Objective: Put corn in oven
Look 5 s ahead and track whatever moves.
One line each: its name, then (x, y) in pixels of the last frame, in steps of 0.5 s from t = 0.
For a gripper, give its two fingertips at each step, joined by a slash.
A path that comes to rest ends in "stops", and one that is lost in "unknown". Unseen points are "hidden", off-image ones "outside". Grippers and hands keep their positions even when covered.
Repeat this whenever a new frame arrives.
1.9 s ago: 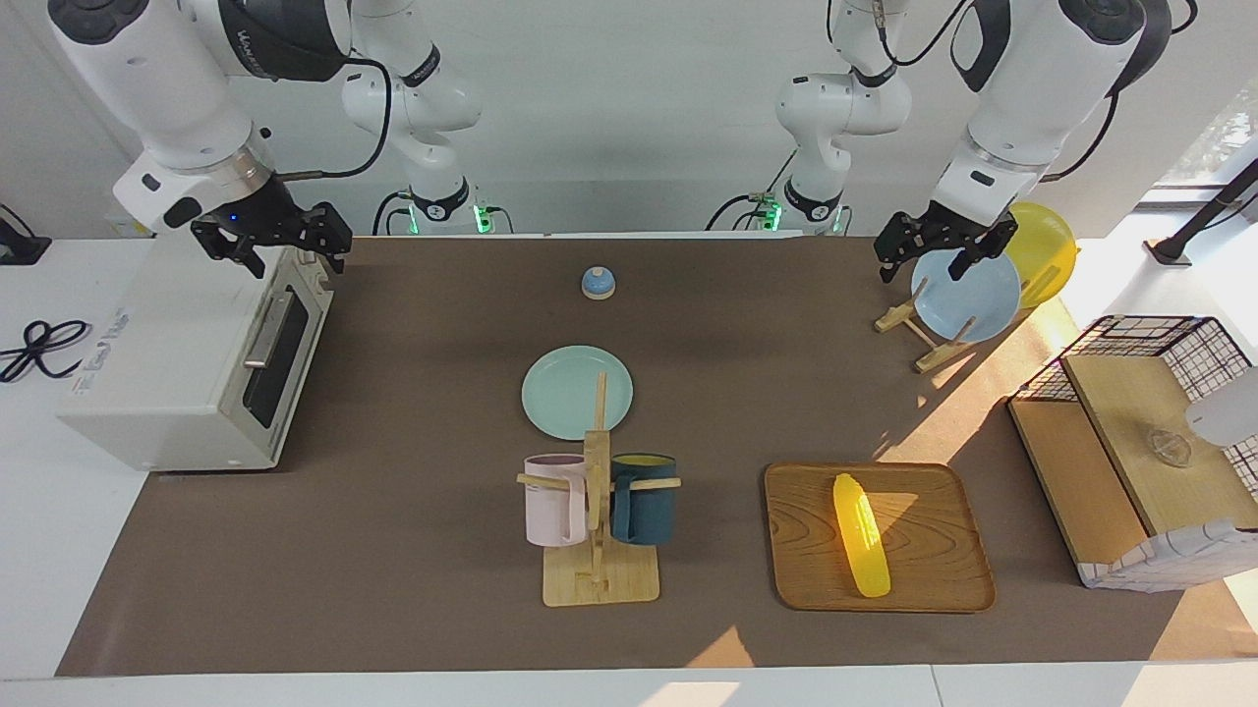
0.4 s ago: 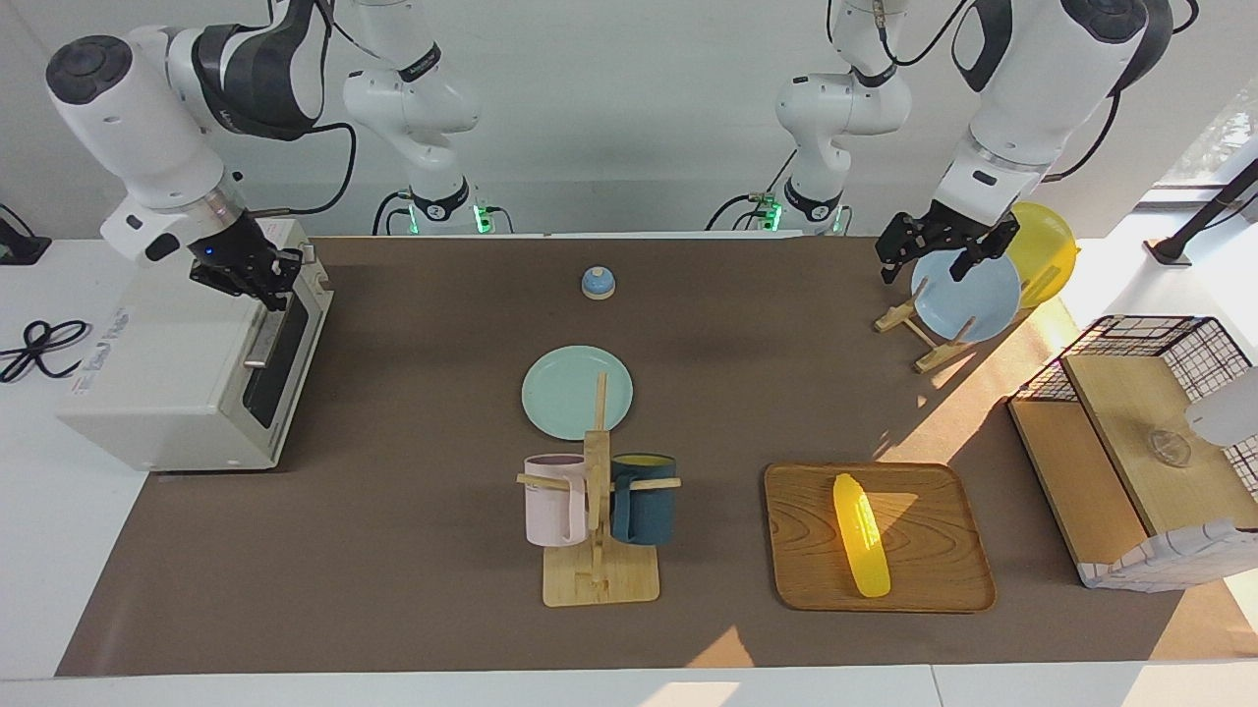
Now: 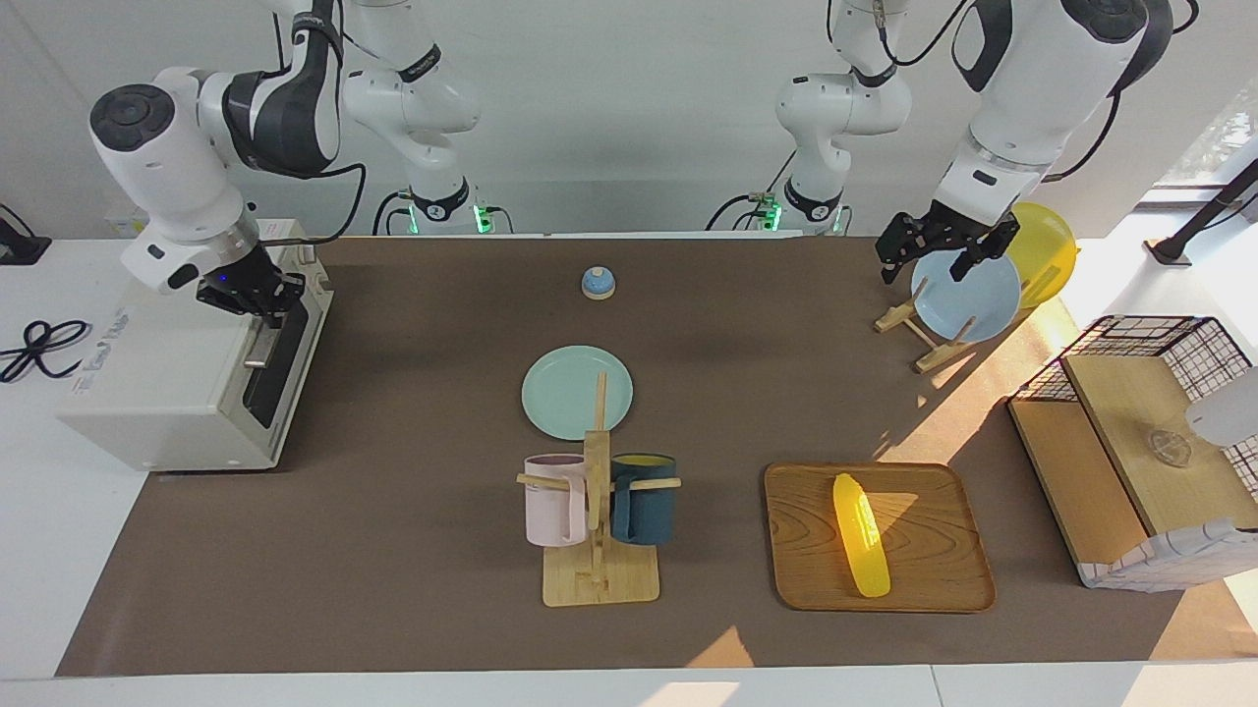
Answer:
oven door with glass window: (275, 357) (275, 357) (279, 357) (321, 375) (341, 384) stops
robot's left gripper: (892, 279)/(955, 275) (893, 281)/(957, 278) (897, 285)/(962, 282) (897, 286)/(961, 282) (896, 291)/(960, 288) (891, 307)/(955, 305) (868, 406)/(931, 405) (843, 520)/(902, 523) (824, 534)/(882, 539) (834, 538)/(892, 544) (849, 549)/(883, 553)
robot's right gripper: (275, 324)/(275, 324) (268, 329)/(269, 329) (276, 332)/(277, 332) (370, 366)/(370, 366) (399, 393)/(400, 393) (413, 398)/(431, 396) (435, 398)/(469, 392) (352, 303)/(394, 299) (336, 281)/(385, 277) (310, 279)/(378, 276) (311, 274)/(379, 270)

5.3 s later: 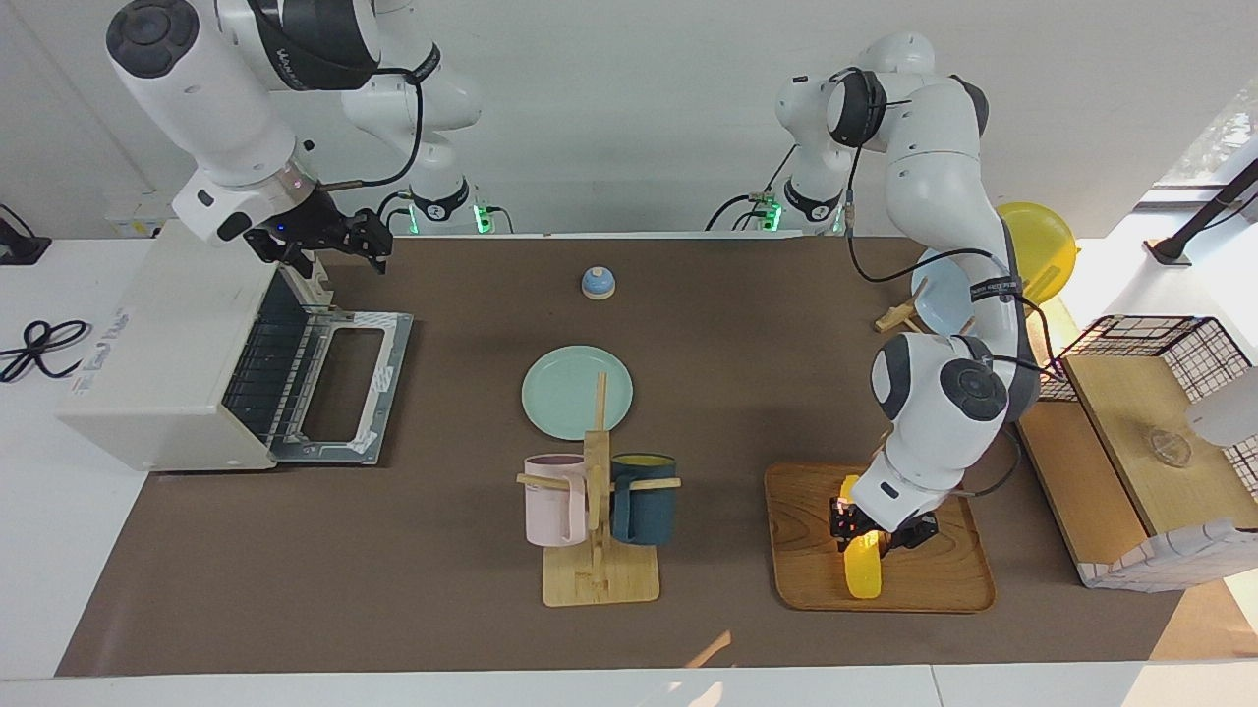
yellow corn cob: (859, 538) (812, 453) (678, 383) (607, 364) (582, 372) (582, 379) (582, 379) (582, 379) (582, 379) (580, 378) (554, 375)
robot's left gripper: (846, 548)/(880, 553) (807, 468)/(843, 473) (659, 397)/(689, 402) (571, 376)/(599, 382) (564, 383)/(592, 389) (561, 386)/(612, 395) (674, 397)/(731, 404) (797, 423)/(856, 423) (893, 370)/(956, 365) (899, 331)/(963, 325) (885, 305)/(949, 301)
robot's right gripper: (311, 273)/(379, 269) (312, 273)/(380, 269) (312, 273)/(380, 269) (314, 273)/(382, 268) (315, 273)/(383, 268) (317, 273)/(385, 268) (348, 292)/(417, 285) (572, 352)/(631, 352) (611, 389)/(660, 389) (612, 393)/(638, 393) (610, 383)/(611, 384)

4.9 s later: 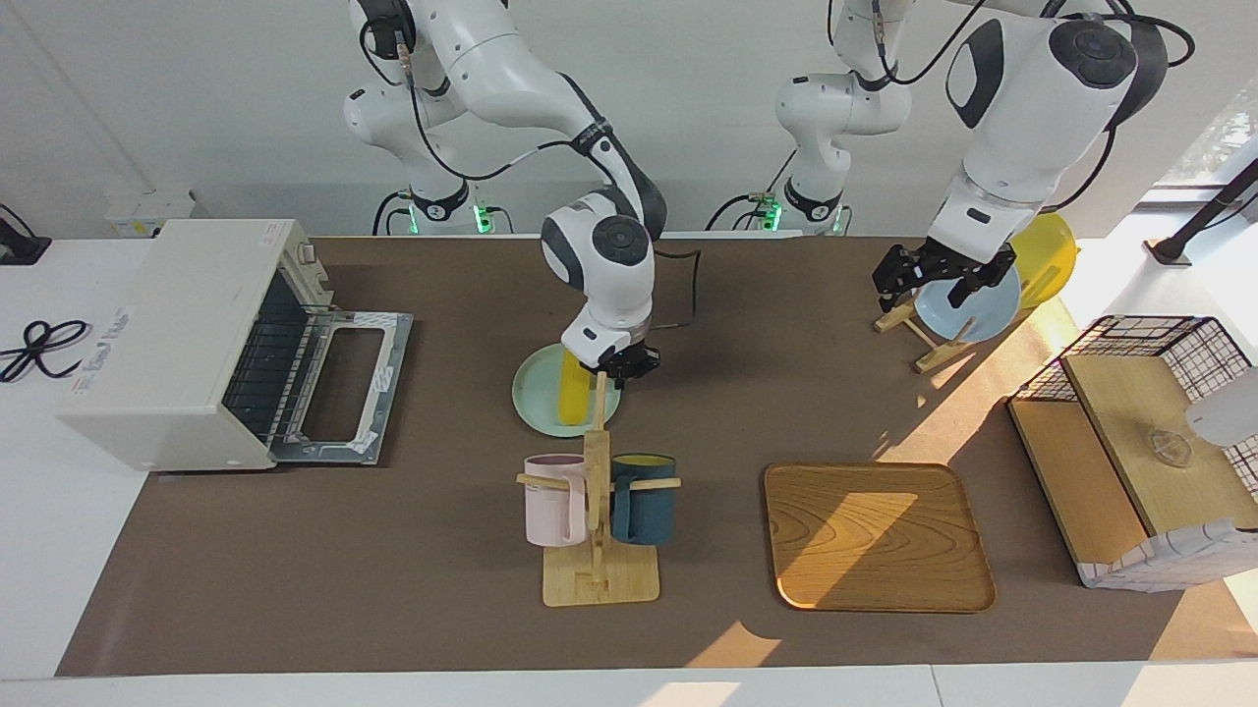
oven door with glass window: (344, 387) (344, 387) (344, 387) (344, 387) (344, 387) (344, 387) (344, 387) (344, 387) (344, 387) (337, 381) (283, 360)
yellow corn cob: (574, 375) (494, 371) (401, 357) (304, 361) (267, 364) (288, 361) (292, 361) (293, 361) (293, 361) (282, 358) (246, 354)
light green plate: (566, 389) (512, 377) (414, 364) (321, 367) (281, 373) (281, 371) (279, 369) (279, 369) (279, 369) (270, 366) (236, 367)
robot's left gripper: (890, 307)/(953, 303) (880, 299)/(943, 299) (874, 298)/(937, 298) (864, 294)/(927, 296) (862, 292)/(924, 294) (863, 289)/(925, 291) (866, 289)/(928, 290) (878, 289)/(940, 289) stops
robot's right gripper: (617, 388)/(620, 388) (573, 370)/(574, 370) (463, 354)/(464, 354) (367, 353)/(369, 353) (330, 356)/(331, 356) (320, 359)/(345, 358) (388, 373)/(390, 373) (408, 383)/(408, 383) (405, 383)/(405, 383) (394, 373)/(395, 373) (295, 327)/(296, 327)

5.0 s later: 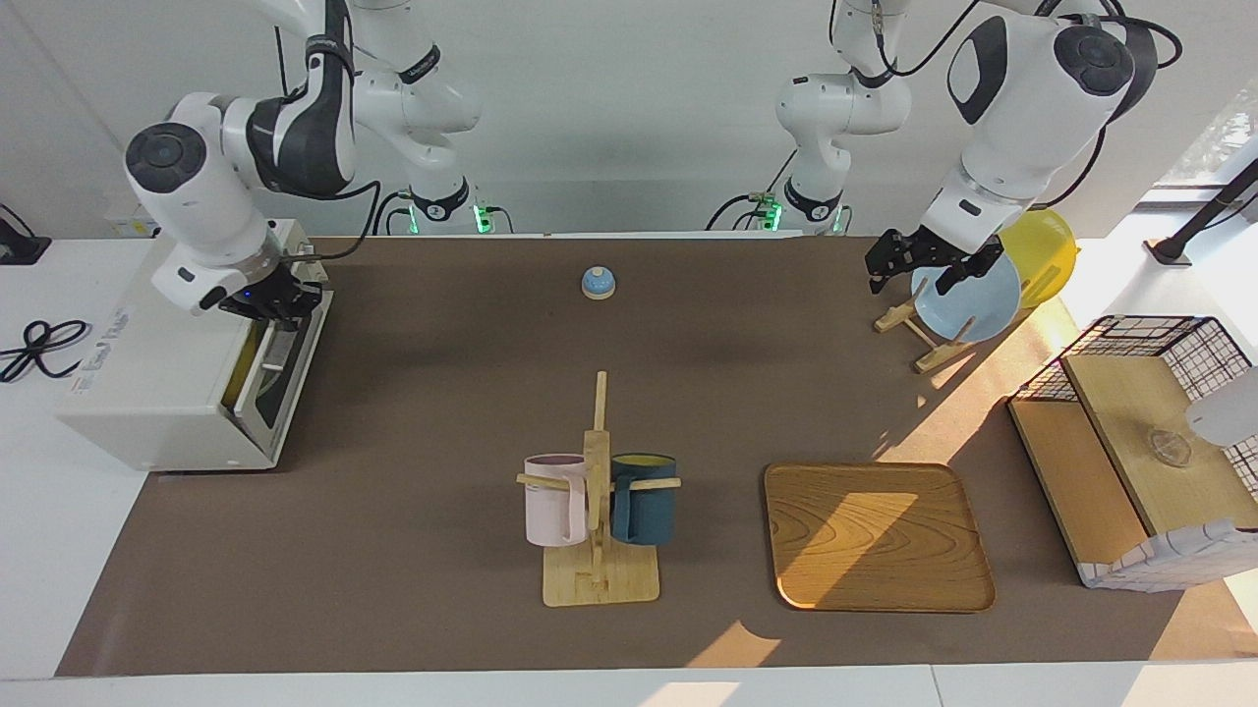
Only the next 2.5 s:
robot's right gripper: (294, 327)/(295, 327) (275, 285)/(290, 284) (274, 271)/(341, 270) (289, 275)/(359, 272) stops

